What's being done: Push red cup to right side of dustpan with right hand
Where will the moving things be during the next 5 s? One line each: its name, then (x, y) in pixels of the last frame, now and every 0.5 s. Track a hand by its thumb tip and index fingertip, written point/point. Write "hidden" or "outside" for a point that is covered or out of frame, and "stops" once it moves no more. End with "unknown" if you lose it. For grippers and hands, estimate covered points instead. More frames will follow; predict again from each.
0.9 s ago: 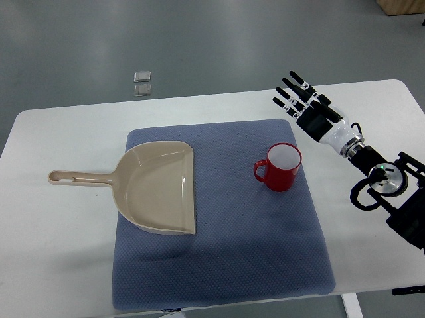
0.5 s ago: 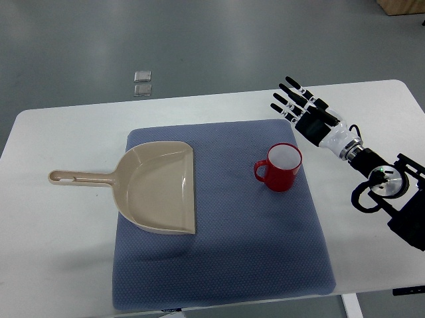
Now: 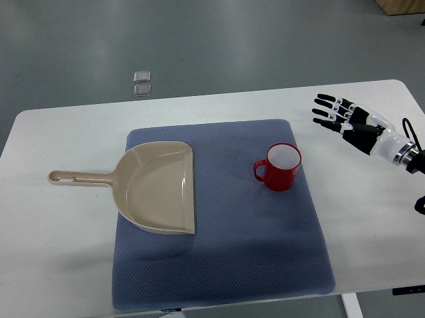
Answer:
red cup: (280, 167) (280, 167) (280, 167) (280, 167) (279, 168) (274, 171) (257, 175) (233, 182) (205, 194) stops
right robot hand: (351, 125)/(318, 96) (326, 147)/(304, 115) (301, 169)/(291, 133) (289, 174)/(283, 138) (279, 178)/(274, 141) (267, 184)/(264, 147) (246, 186)/(244, 148) (220, 193)/(220, 154) (195, 203)/(191, 161) (195, 200)/(193, 158) (193, 195)/(190, 151)

